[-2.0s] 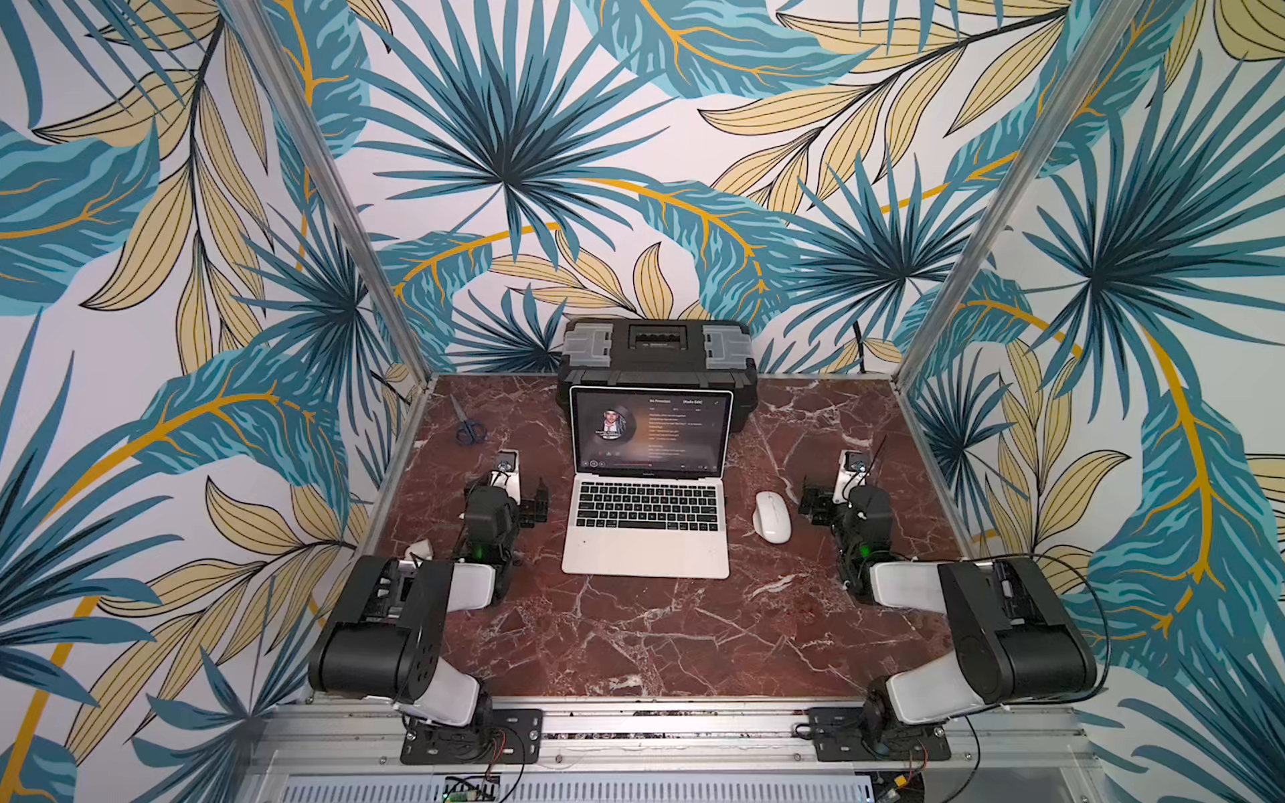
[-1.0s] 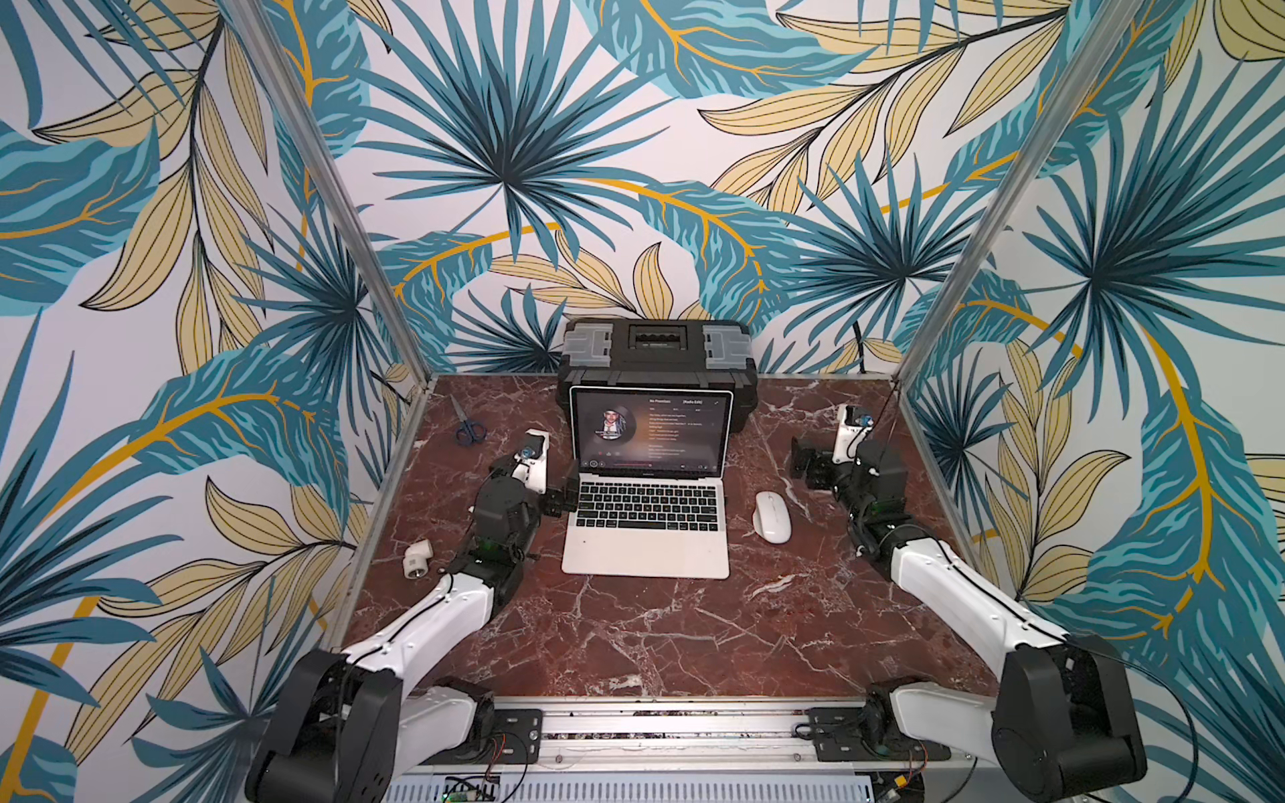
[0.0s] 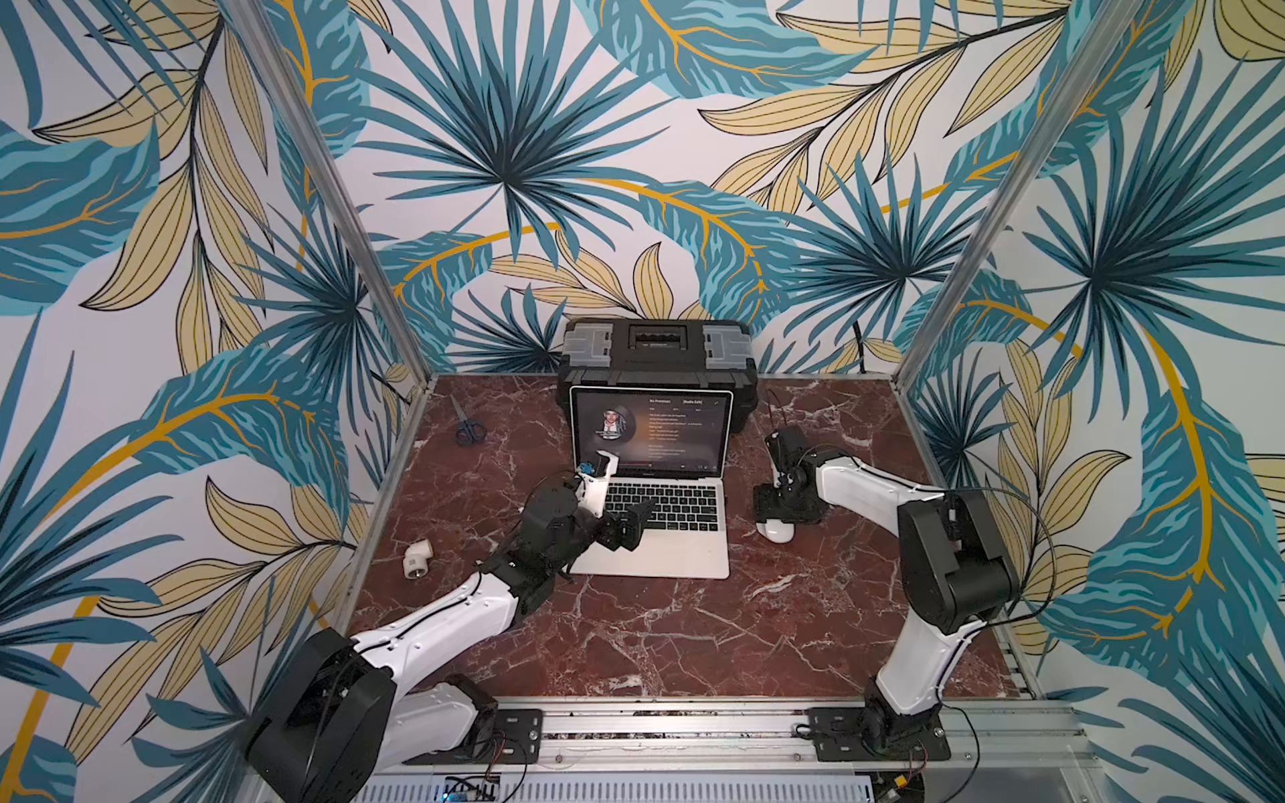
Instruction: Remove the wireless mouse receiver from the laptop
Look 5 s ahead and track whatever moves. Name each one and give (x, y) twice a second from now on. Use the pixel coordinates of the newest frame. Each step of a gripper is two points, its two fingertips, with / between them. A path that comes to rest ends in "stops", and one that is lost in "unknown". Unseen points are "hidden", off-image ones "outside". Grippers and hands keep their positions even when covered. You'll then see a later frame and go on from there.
white wireless mouse: (773, 516) (773, 516) (773, 516) (733, 503) (681, 511) (663, 530) (660, 530) (659, 528) (659, 546) (644, 596) (634, 612)
robot's left gripper: (610, 482)/(652, 503) (610, 485)/(652, 505) (606, 485)/(649, 504) (607, 470)/(645, 508) (639, 485)/(659, 541) (643, 488)/(661, 545) (663, 516)/(671, 553) (660, 519)/(665, 534) (659, 537)/(664, 549) (638, 615)/(645, 612) (628, 632)/(638, 628)
robot's right gripper: (760, 514)/(794, 514) (759, 513)/(791, 512) (761, 512)/(789, 512) (709, 483)/(726, 486) (674, 509)/(676, 512) (664, 530)/(660, 533) (661, 531)/(658, 536) (655, 516)/(654, 523) (689, 485)/(711, 471) (744, 501)/(761, 466) (736, 512)/(741, 482)

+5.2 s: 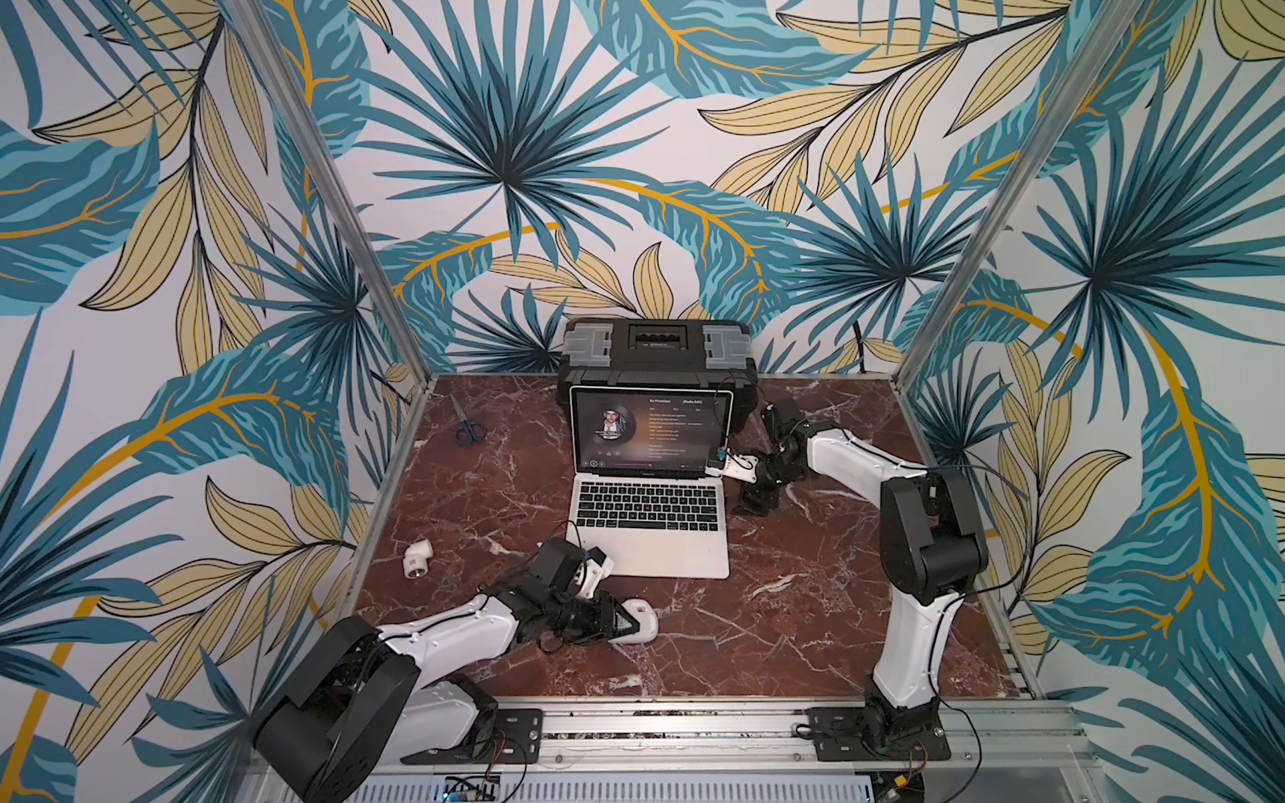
small black USB receiver: (727, 496) (727, 496) (727, 496) (727, 496) (727, 496) (727, 496) (727, 496) (731, 494) (730, 490) (713, 502) (692, 523)
robot's left gripper: (627, 632)/(637, 628) (631, 630)/(641, 626) (614, 630)/(639, 623) (598, 620)/(626, 610) (595, 611)/(624, 603) (595, 608)/(624, 601) (597, 599)/(626, 592) (600, 588)/(629, 585) (606, 585)/(632, 583) (656, 530)/(665, 525) (673, 533)/(679, 529)
robot's right gripper: (733, 511)/(735, 481) (734, 518)/(734, 487) (729, 518)/(727, 490) (727, 511)/(725, 492) (727, 506)/(726, 497) (727, 504)/(726, 499) (727, 504)/(726, 499) (733, 502)/(732, 497) (740, 489)/(740, 483) (709, 511)/(708, 504) (693, 529)/(693, 522)

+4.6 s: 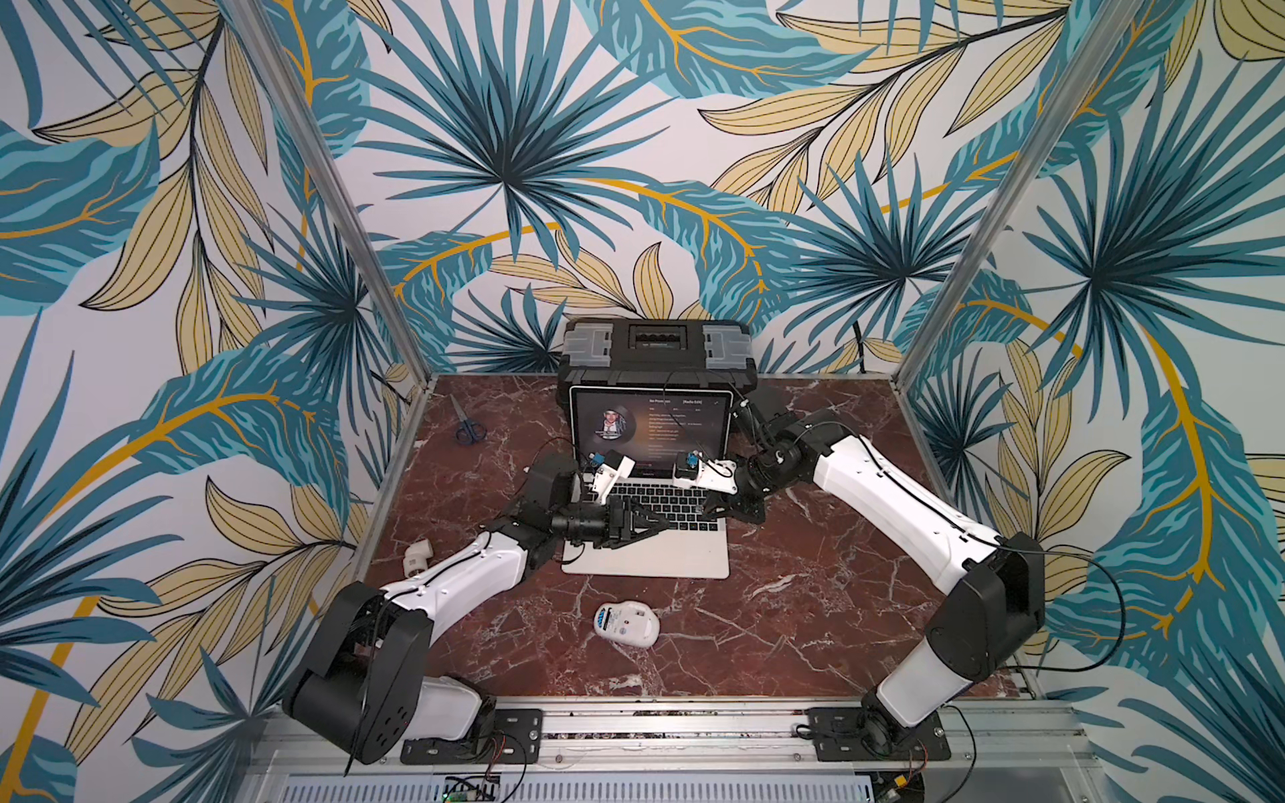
small black USB receiver: (711, 506) (689, 526) (683, 530) (680, 532) (678, 532) (677, 532) (686, 503) (693, 484) stops
robot's left gripper: (658, 529)/(667, 524) (674, 533)/(680, 530) (677, 531)/(679, 530) (677, 532)/(679, 530) (677, 531)/(678, 530) (676, 531)/(677, 530) (681, 501)/(682, 501) stops
robot's right gripper: (706, 515)/(706, 508) (691, 530)/(691, 523) (686, 533)/(686, 526) (685, 536)/(684, 529) (683, 538)/(683, 531) (683, 538)/(682, 530) (731, 475)/(766, 432) (713, 466)/(713, 450) (701, 486)/(698, 473) (699, 491)/(696, 479) (698, 500)/(693, 485)

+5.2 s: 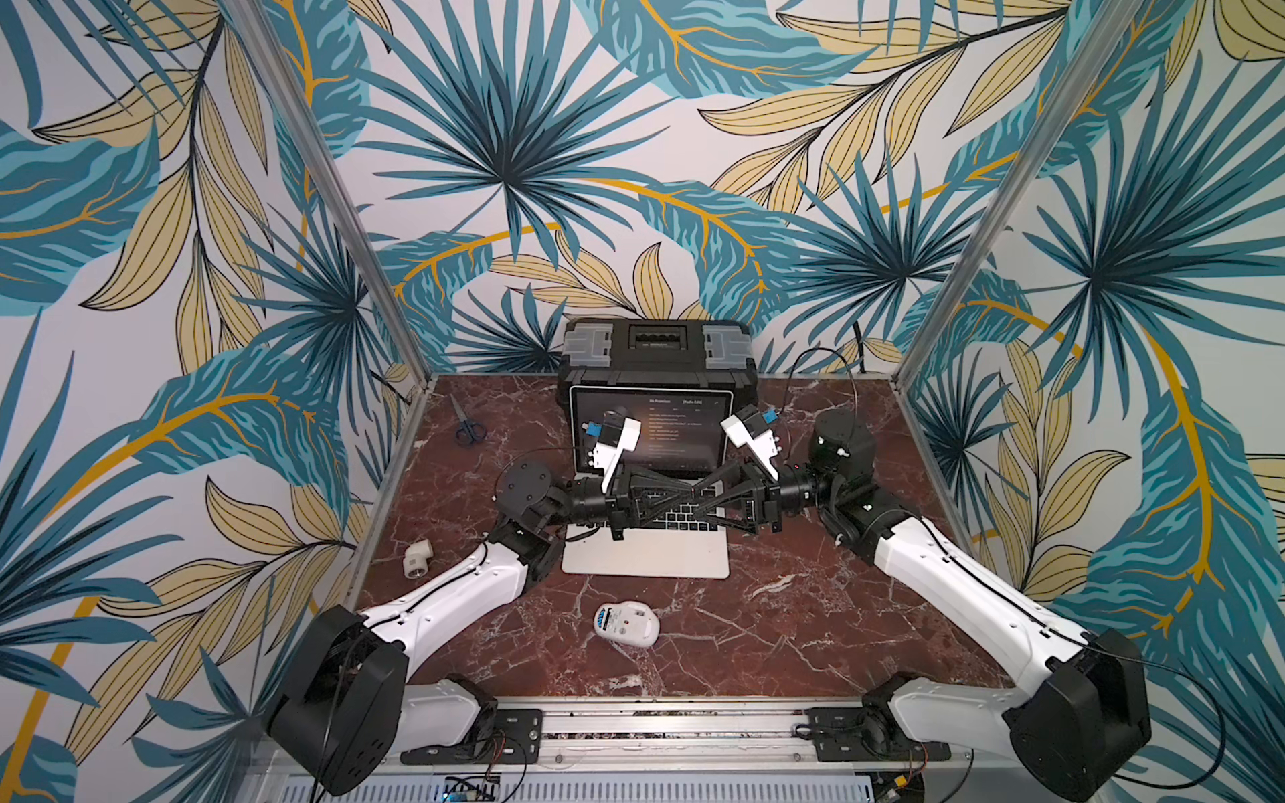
small black USB receiver: (695, 488) (695, 486) (695, 486) (695, 488) (695, 488) (695, 488) (695, 488) (693, 488) (677, 524) (653, 593) (642, 614)
robot's left gripper: (689, 492)/(689, 493) (689, 489)/(689, 491) (690, 491)/(690, 492) (690, 492)/(690, 493) (690, 492)/(690, 493) (691, 493)/(691, 495) (691, 492)/(691, 494) (690, 486)/(690, 496) (614, 474)/(629, 492) (580, 579)/(599, 570) (577, 614)/(595, 600)
robot's right gripper: (696, 513)/(688, 496) (699, 512)/(693, 496) (697, 498)/(693, 483) (695, 503)/(692, 490) (699, 499)/(696, 488) (698, 495)/(696, 486) (697, 492)/(696, 491) (696, 490)/(695, 489) (691, 500)/(691, 498) (653, 606)/(654, 604) (643, 615)/(643, 613)

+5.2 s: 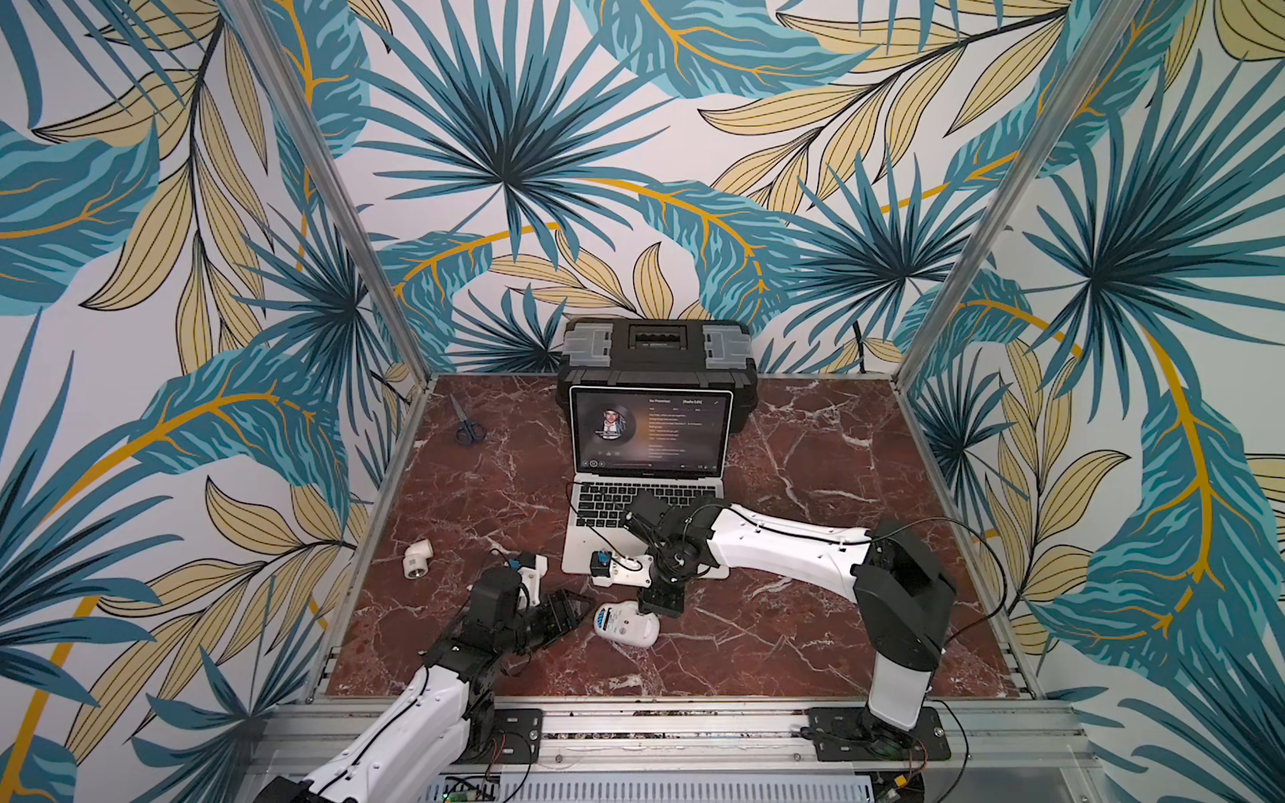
robot's left gripper: (579, 615)/(595, 603) (579, 617)/(595, 605) (580, 617)/(596, 605) (589, 619)/(602, 610) (600, 624)/(612, 617) (601, 626)/(612, 620) (601, 639)/(614, 630) (600, 626)/(612, 616) (612, 622)/(622, 613) (622, 619)/(627, 614) (626, 609)/(630, 603)

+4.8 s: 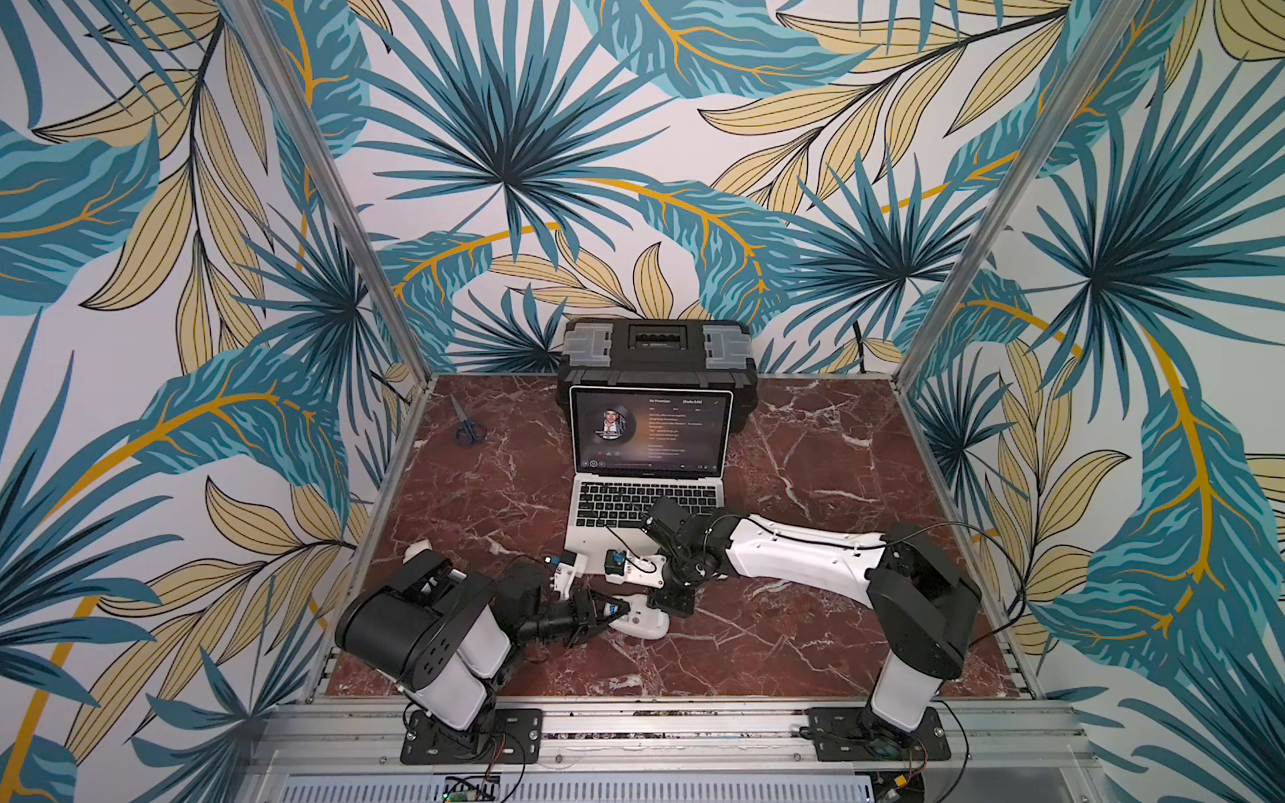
white wireless mouse: (636, 616) (645, 588) (645, 584) (643, 583) (642, 580) (645, 563) stops
small black USB receiver: (650, 604) (657, 576) (657, 572) (655, 572) (655, 570) (661, 549) (661, 543) (665, 547) stops
robot's left gripper: (625, 615)/(629, 609) (632, 587)/(634, 581) (630, 582)/(633, 576) (629, 580)/(632, 574) (628, 575)/(631, 571) (631, 560)/(632, 556) (631, 552)/(633, 546) (632, 560)/(634, 554) stops
robot's right gripper: (650, 605)/(650, 603) (657, 577)/(657, 574) (657, 571)/(658, 569) (656, 580)/(657, 563) (656, 580)/(658, 545) (666, 575)/(669, 529) (677, 525)/(687, 498) (684, 544)/(686, 522) (679, 558)/(678, 542) (669, 556)/(669, 531) (667, 550)/(667, 541)

